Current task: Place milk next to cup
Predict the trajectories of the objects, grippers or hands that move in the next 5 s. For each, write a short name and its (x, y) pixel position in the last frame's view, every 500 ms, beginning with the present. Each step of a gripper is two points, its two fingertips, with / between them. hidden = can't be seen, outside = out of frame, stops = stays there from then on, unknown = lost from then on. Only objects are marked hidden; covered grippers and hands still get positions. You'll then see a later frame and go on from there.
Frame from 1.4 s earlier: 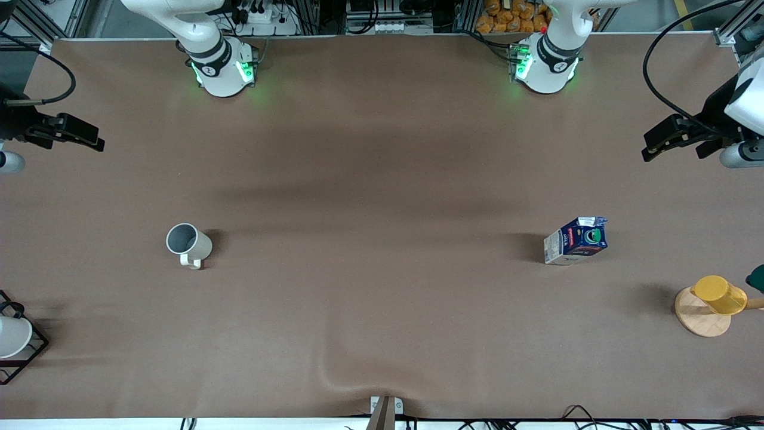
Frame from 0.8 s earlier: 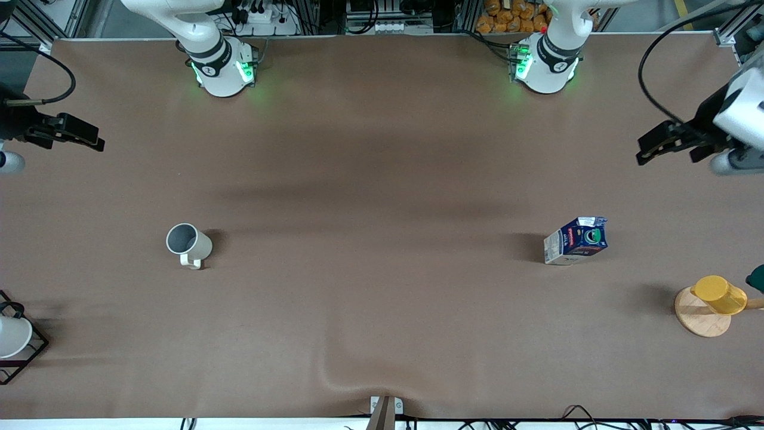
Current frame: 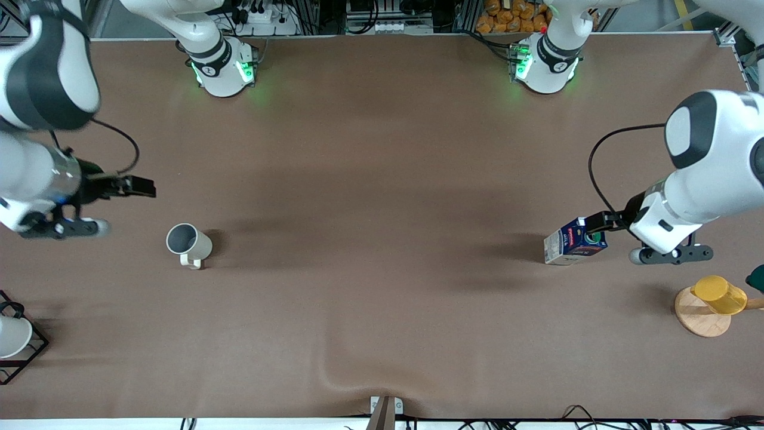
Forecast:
grey mug: (189, 244) (189, 244) (189, 244) (189, 244) (201, 248) (233, 246) (292, 238) (327, 233) (349, 229) (371, 225) (371, 225)
blue and white milk carton: (575, 241) (575, 241) (575, 241) (575, 241) (575, 241) (576, 242) (577, 244) (568, 242) (554, 237) (540, 233) (487, 209)
robot's left gripper: (588, 231)/(628, 229) (580, 240)/(617, 237) (571, 238)/(607, 235) (571, 237)/(604, 234) (578, 237)/(605, 236) (578, 237)/(602, 236) (580, 238)/(599, 238) (582, 241)/(602, 240) (570, 235)/(590, 234) (543, 224)/(564, 223) (484, 194)/(506, 191)
robot's right gripper: (110, 194)/(152, 192) (135, 237)/(170, 235) (144, 241)/(176, 237) (165, 242)/(184, 240) (180, 245)/(182, 245) (205, 250)/(207, 250) (273, 237)/(275, 237) (334, 216)/(336, 217) (361, 213)/(362, 214) (357, 204)/(376, 217) (326, 210)/(353, 230)

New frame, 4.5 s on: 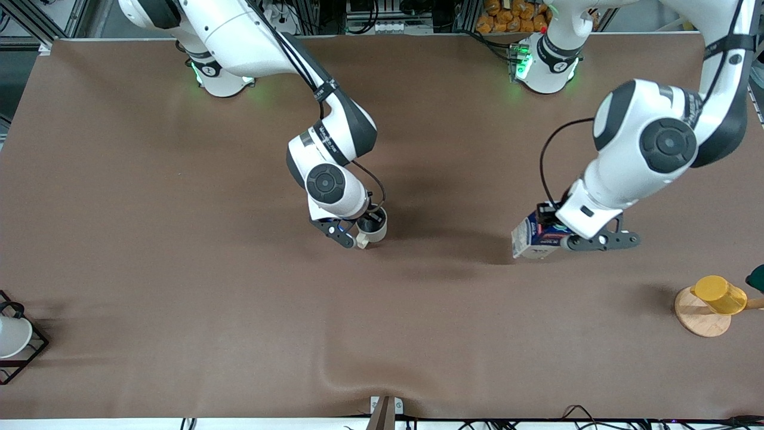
blue and white milk carton: (540, 233) (487, 209) (426, 184) (391, 172) (381, 177) (378, 180) (374, 183) stops
robot's left gripper: (543, 224)/(564, 223) (484, 194)/(506, 191) (418, 171)/(439, 168) (380, 159)/(400, 159) (370, 166)/(390, 165) (366, 170)/(385, 168) (362, 175)/(381, 173) (355, 177)/(389, 173) (365, 174)/(406, 167) (526, 192)/(571, 175) (635, 195)/(685, 185)
robot's right gripper: (357, 204)/(376, 217) (326, 210)/(353, 230) (245, 221)/(279, 234) (179, 221)/(214, 228) (122, 220)/(160, 221) (78, 187)/(122, 184) (57, 167)/(103, 163) (45, 151)/(91, 148) (27, 153)/(77, 151) (21, 154)/(72, 152) (22, 158)/(73, 156)

